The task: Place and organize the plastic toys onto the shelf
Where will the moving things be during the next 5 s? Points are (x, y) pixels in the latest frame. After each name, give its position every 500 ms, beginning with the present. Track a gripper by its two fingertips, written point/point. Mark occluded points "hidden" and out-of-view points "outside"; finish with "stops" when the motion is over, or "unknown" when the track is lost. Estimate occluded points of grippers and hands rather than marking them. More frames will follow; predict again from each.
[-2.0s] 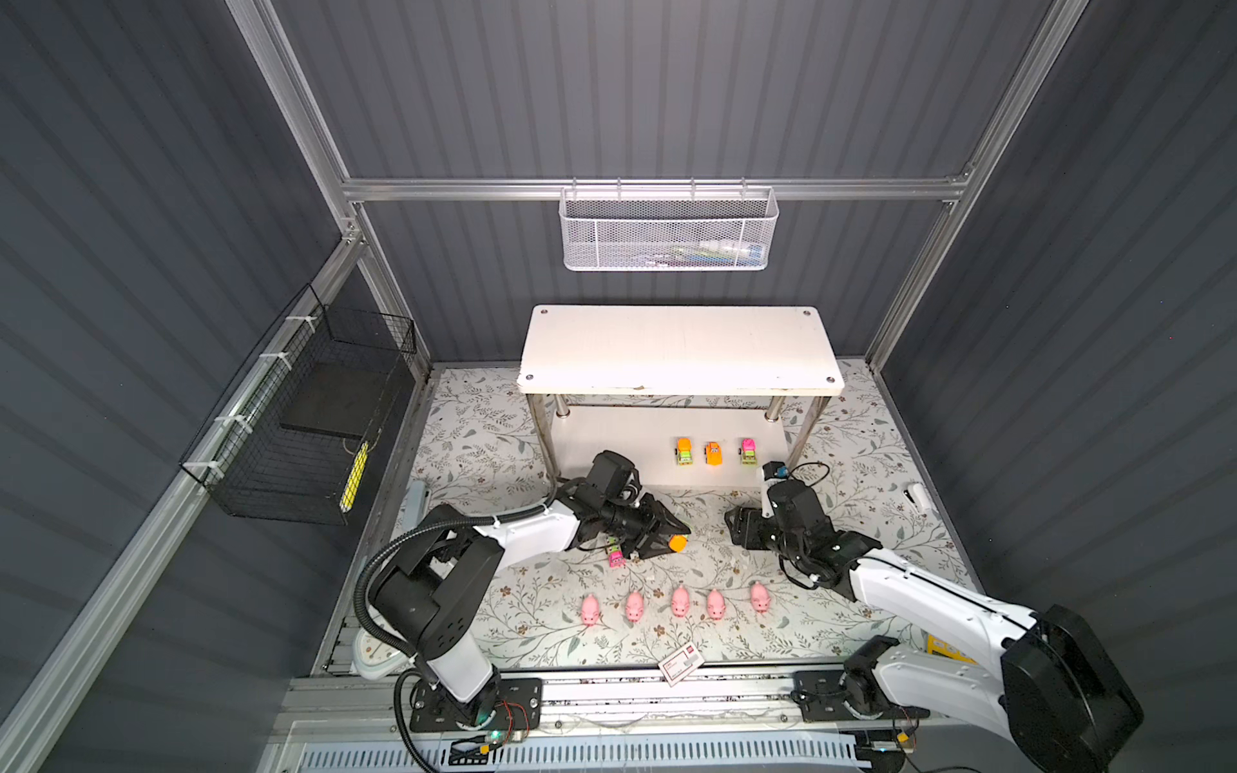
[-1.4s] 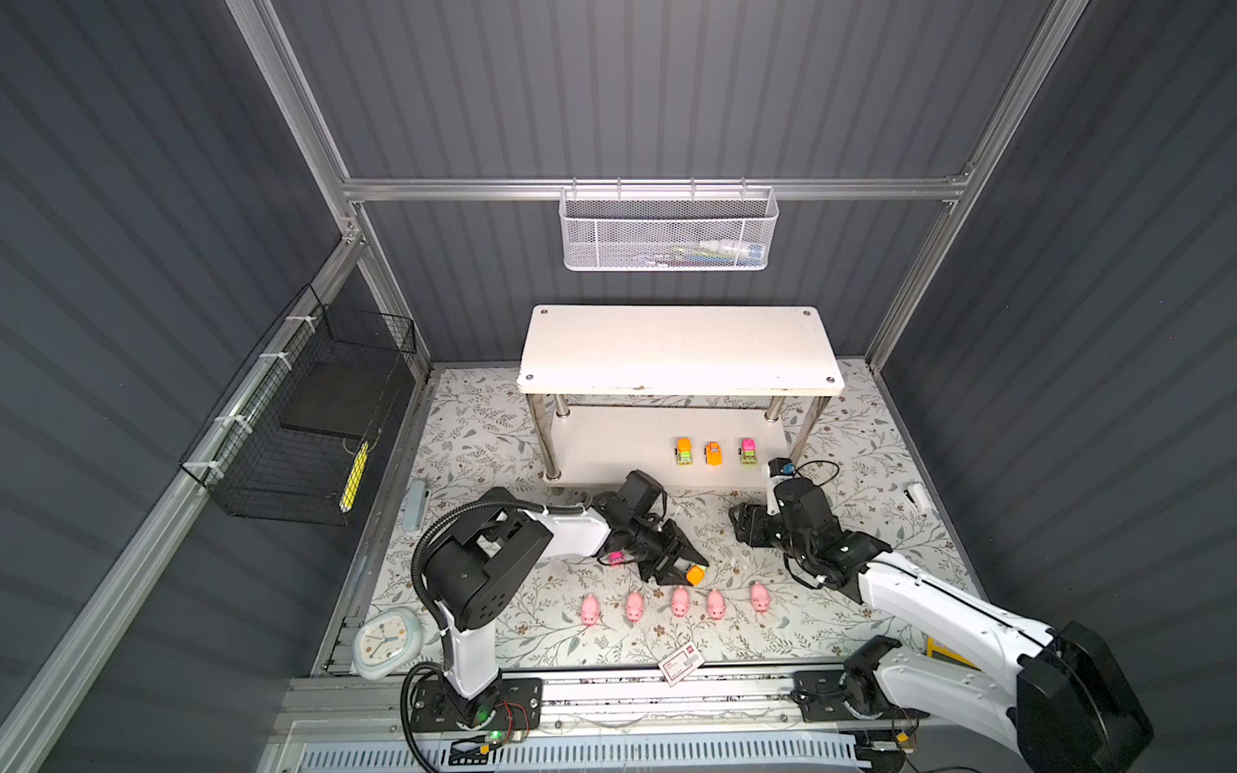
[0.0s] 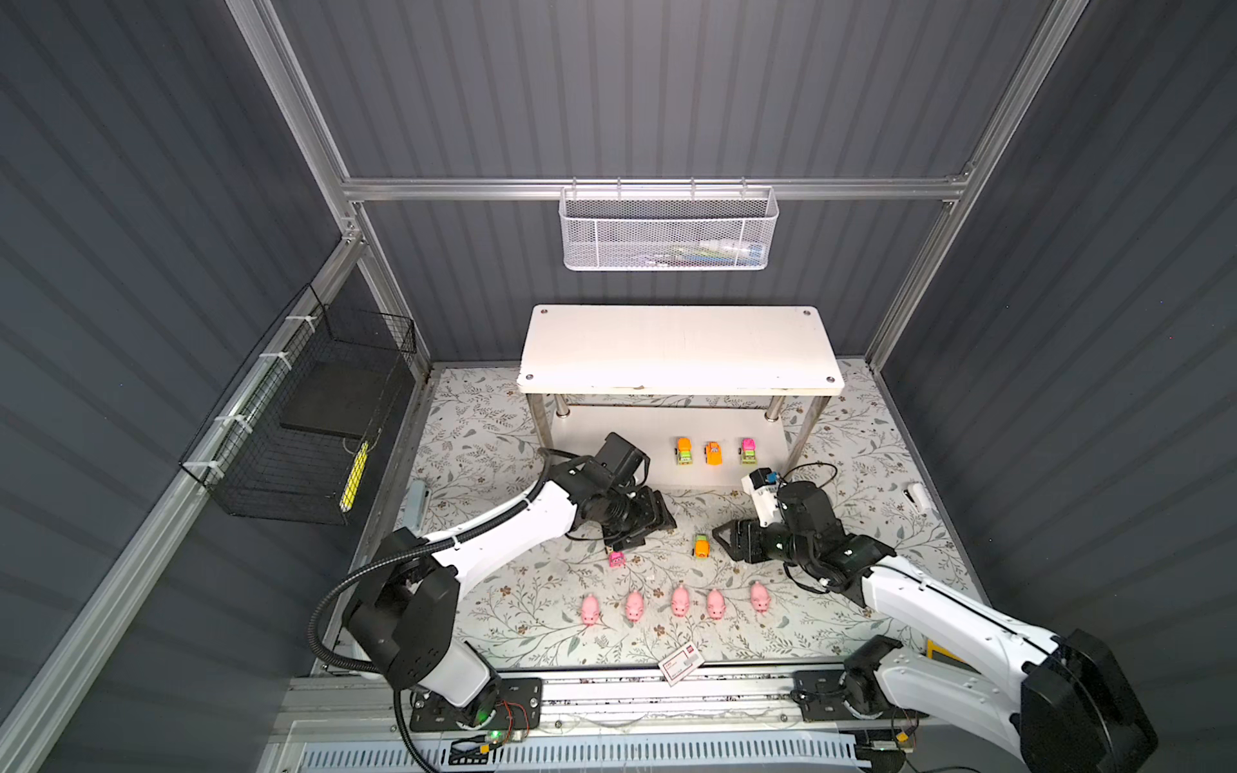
robot's left gripper: (646, 541)/(675, 525) (629, 539)/(659, 526) (628, 535)/(658, 522) (623, 536)/(653, 523) (620, 541)/(649, 529) (620, 546)/(649, 534) (621, 545)/(650, 532) (626, 550)/(655, 536) (660, 552)/(686, 526) (679, 558)/(706, 535) (682, 572)/(706, 545)
robot's right gripper: (714, 534)/(739, 530) (718, 561)/(725, 560) (708, 555)/(711, 554) (692, 550)/(695, 549) (687, 545)/(697, 541) (693, 541)/(708, 537) (683, 544)/(696, 541) (687, 548)/(701, 547) (736, 519)/(757, 519) (739, 525)/(761, 526) (744, 526)/(766, 527)

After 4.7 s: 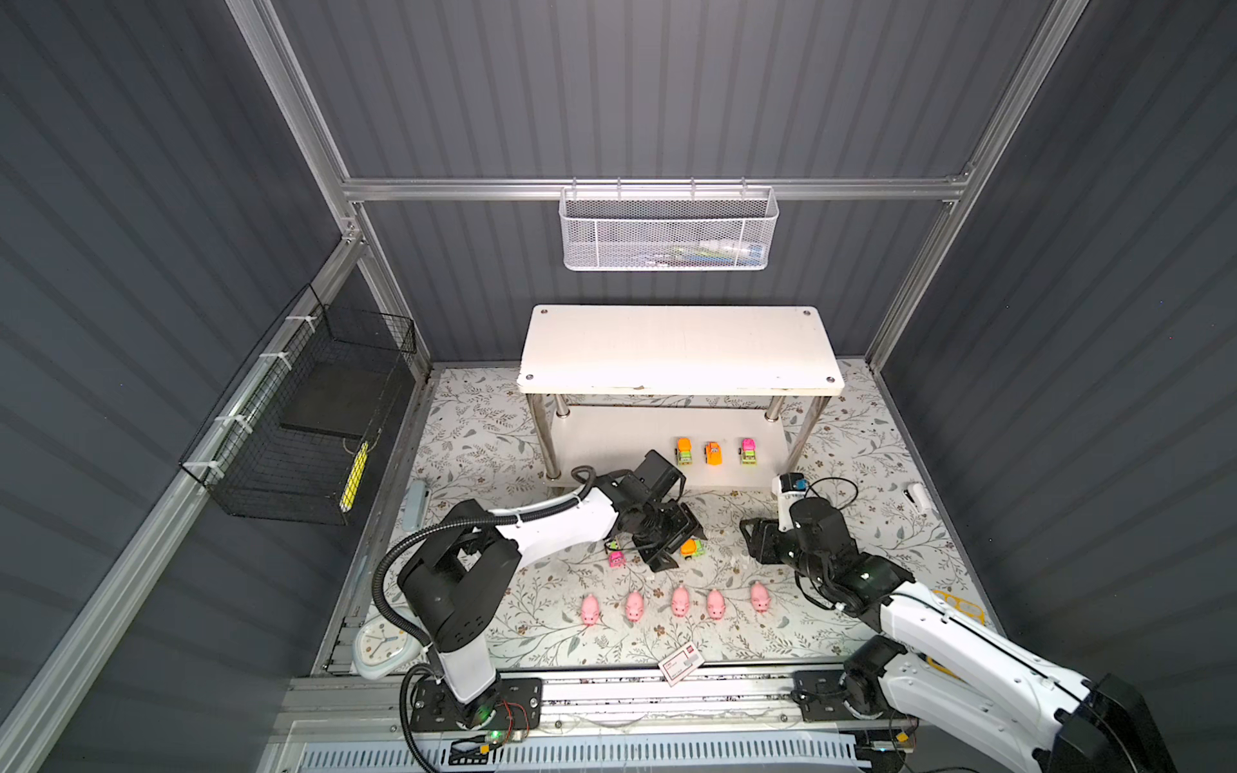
robot's left gripper: (679, 565)/(706, 540) (685, 575)/(708, 547) (689, 566)/(706, 537) (694, 561)/(707, 535) (689, 562)/(700, 541) (684, 557)/(692, 542) (663, 541)/(674, 532) (659, 535)/(676, 527) (670, 546)/(700, 536) (667, 556)/(696, 548) (671, 554)/(687, 551)

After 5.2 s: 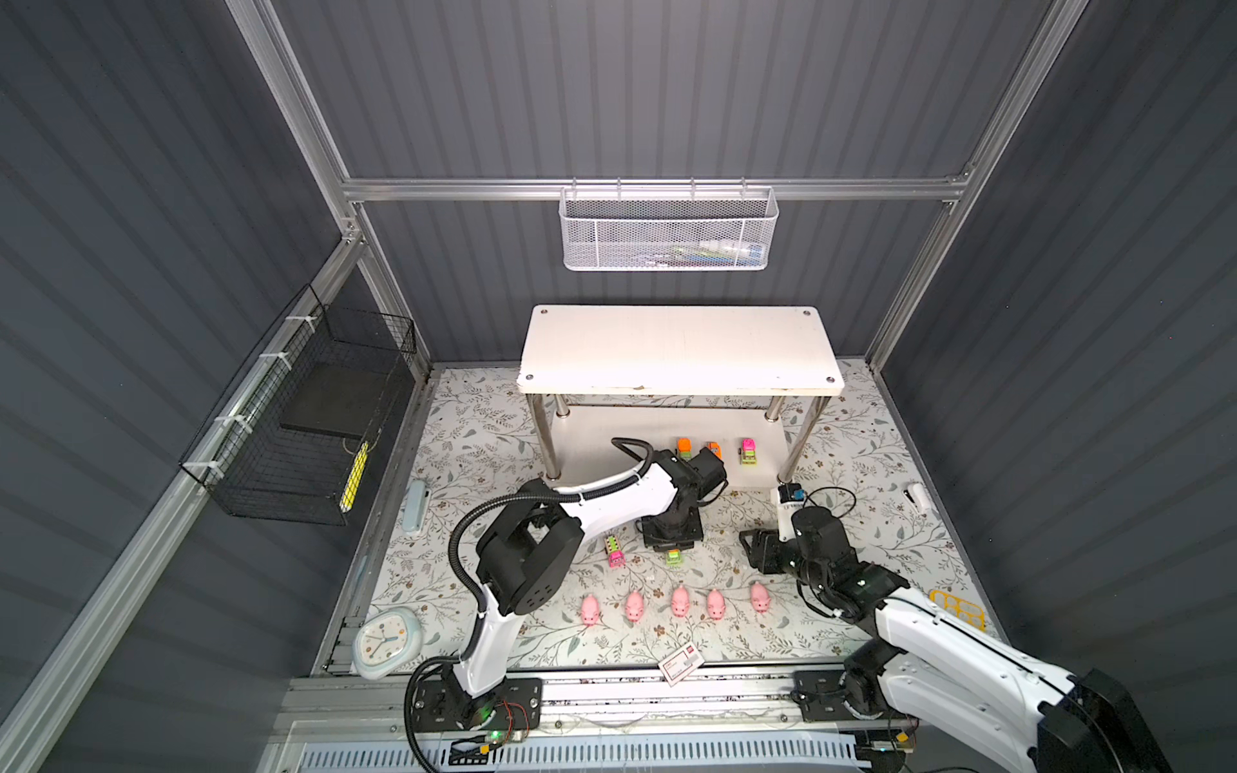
orange and green toy car: (673, 549) (653, 551) (644, 549) (642, 549) (644, 549) (642, 547) hidden hidden hidden hidden hidden
robot's left gripper: (667, 550)/(680, 549) (647, 548)/(659, 551) (636, 545)/(659, 552) (628, 534)/(654, 539) (640, 530)/(665, 534) (640, 535)/(661, 539) (643, 538)/(655, 540) (648, 515)/(660, 518) (631, 460)/(643, 462) (641, 455)/(653, 456) (646, 444)/(658, 445)

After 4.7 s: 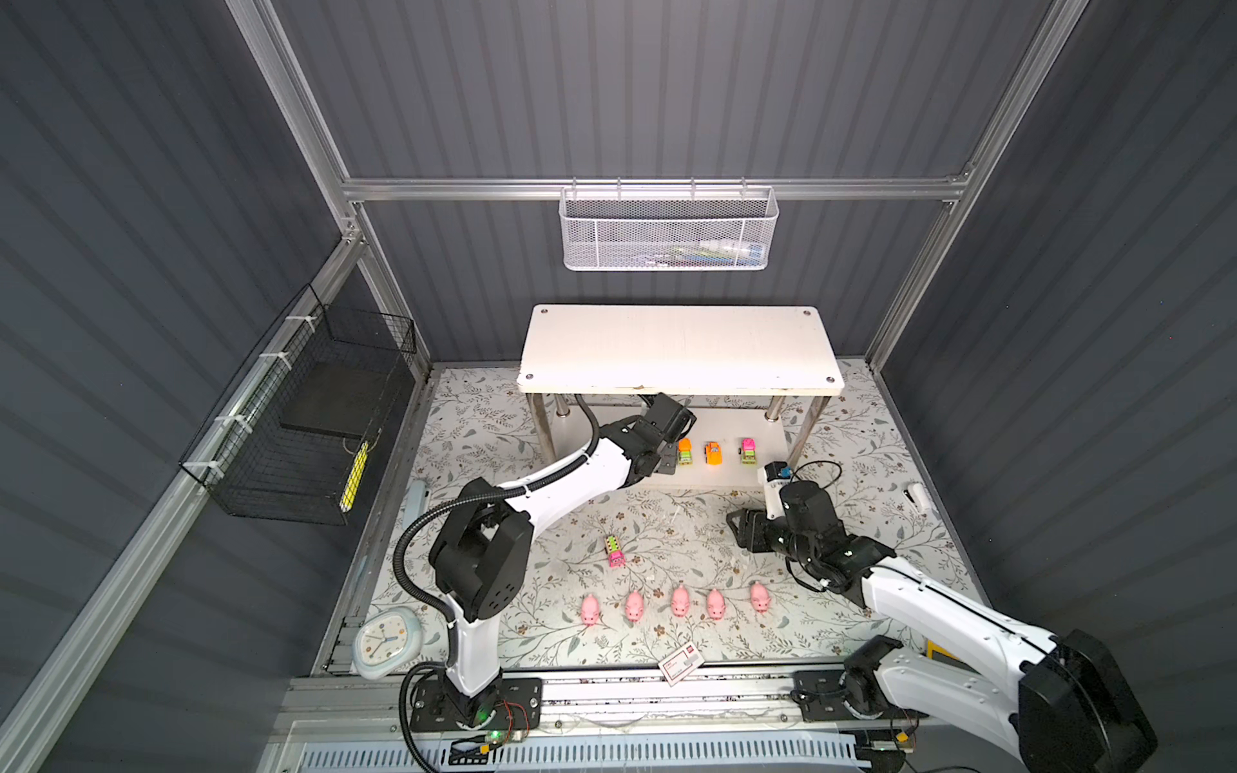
robot's left gripper: (644, 449)/(657, 450) (645, 446)/(656, 447) (638, 446)/(652, 447) (635, 444)/(656, 445) (625, 453)/(655, 454) (625, 466)/(664, 466) (581, 521)/(621, 509) (591, 550)/(620, 540) (598, 552)/(621, 545) (605, 551)/(620, 547) (606, 545)/(619, 542)

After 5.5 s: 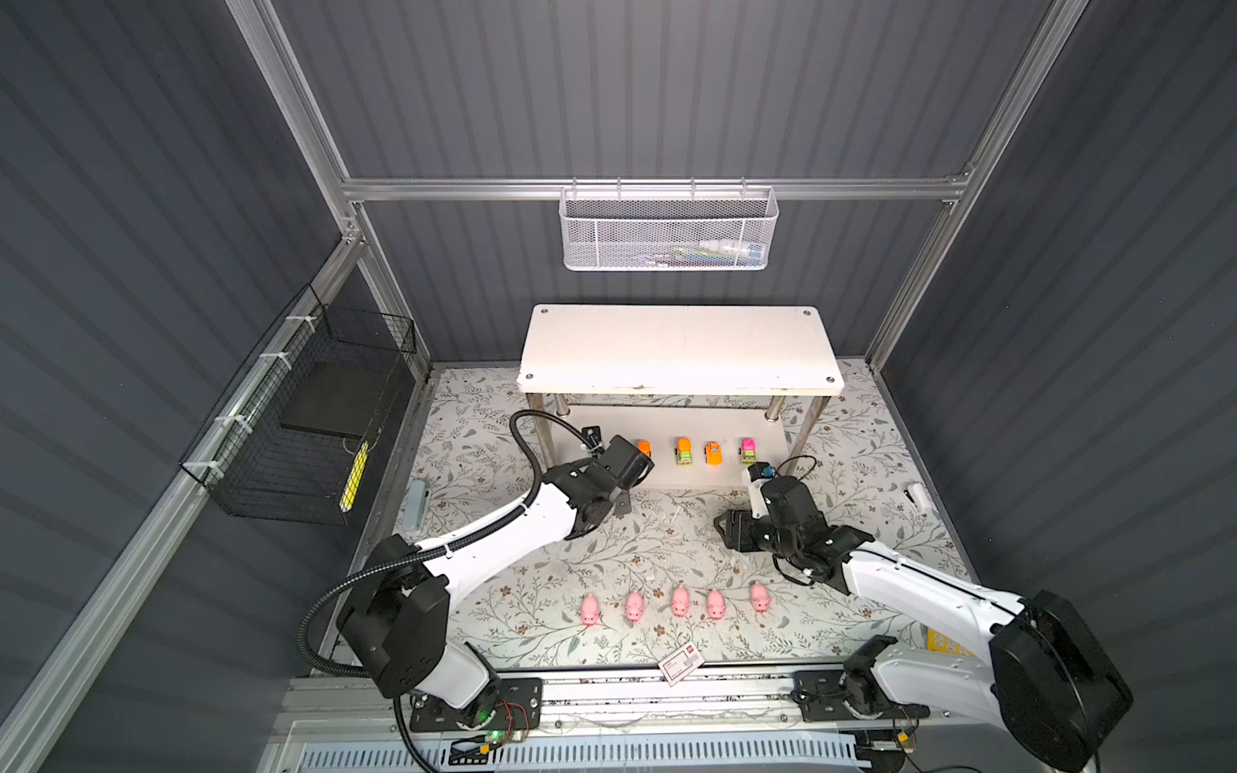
robot's left gripper: (595, 493)/(608, 491) (601, 458)/(613, 458) (595, 445)/(608, 445) (594, 448)/(607, 448) (587, 449)/(610, 449) (586, 446)/(618, 445) (597, 460)/(637, 461) (565, 479)/(606, 478) stops
robot's right gripper: (714, 522)/(739, 522) (715, 522)/(740, 521) (714, 519)/(739, 519) (710, 521)/(736, 519) (709, 523)/(734, 521) (707, 522)/(732, 520) (715, 524)/(742, 522) (746, 566)/(781, 567) (750, 594)/(782, 596) (748, 598)/(769, 599) (759, 584)/(771, 584)

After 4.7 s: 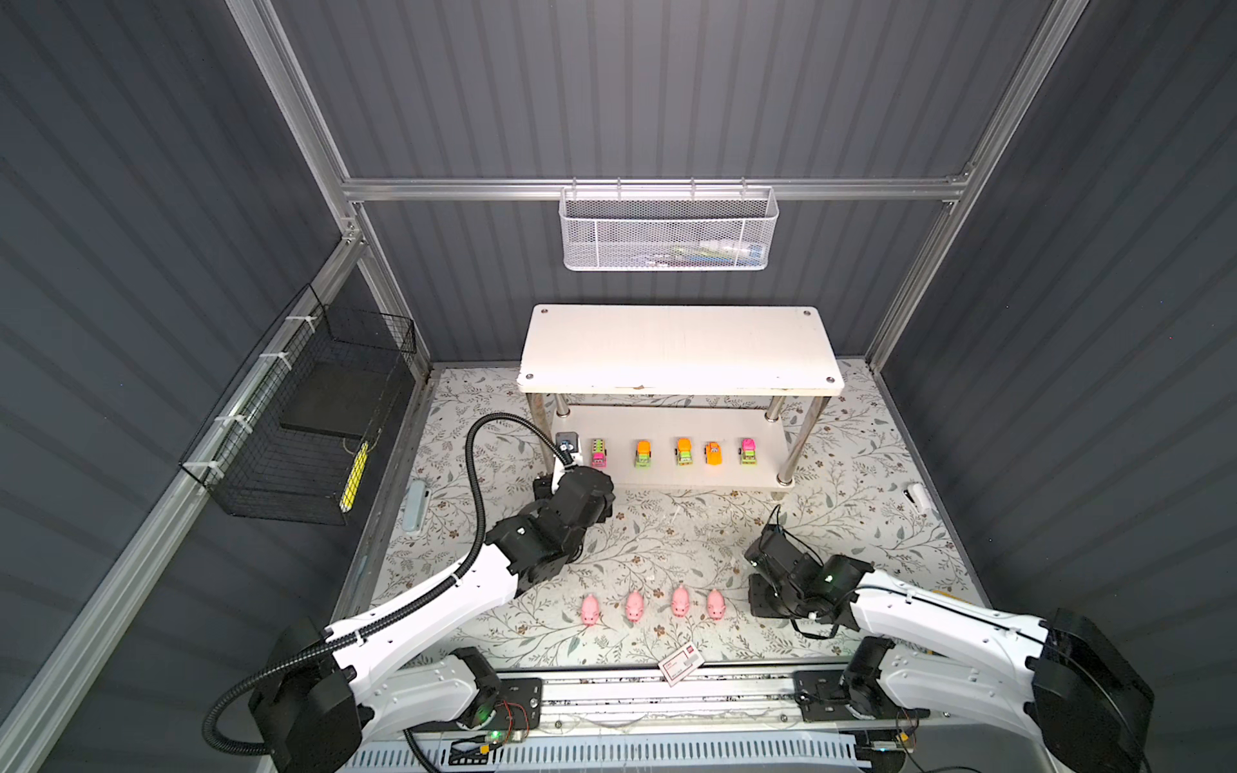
pink toy pig: hidden hidden (794, 439) hidden hidden hidden (792, 348) stops
robot's right gripper: (752, 597)/(765, 597) (768, 548)/(782, 549) (786, 427)/(805, 425) (790, 353)/(809, 353) (781, 347)/(800, 347) (774, 343)/(804, 343) (815, 351)/(852, 346) (740, 502)/(770, 486) (714, 575)/(748, 565) (705, 605)/(740, 593) (703, 609)/(730, 600)

